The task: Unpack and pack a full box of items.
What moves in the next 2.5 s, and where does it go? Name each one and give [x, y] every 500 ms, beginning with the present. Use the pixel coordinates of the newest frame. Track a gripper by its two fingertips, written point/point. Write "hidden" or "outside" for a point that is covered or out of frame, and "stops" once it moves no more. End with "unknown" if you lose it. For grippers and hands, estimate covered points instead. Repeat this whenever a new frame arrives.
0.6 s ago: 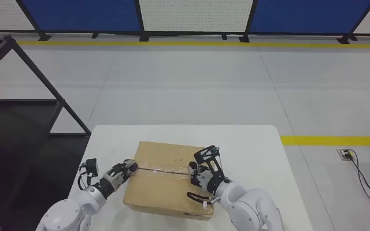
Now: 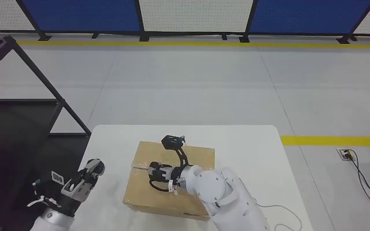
taped cardboard box: [172, 180] [172, 180] [172, 180] [172, 180] [184, 182] [191, 184]
robot's left gripper: [99, 159]/[99, 159] [95, 155]/[95, 154] [92, 154]/[92, 154] [102, 153]/[102, 153] [107, 151]/[107, 151] [111, 150]/[111, 150]
robot's right gripper: [148, 169]/[148, 169] [143, 169]/[143, 169] [152, 166]/[152, 166] [175, 167]/[175, 167] [201, 169]/[201, 169] [213, 169]/[213, 169]

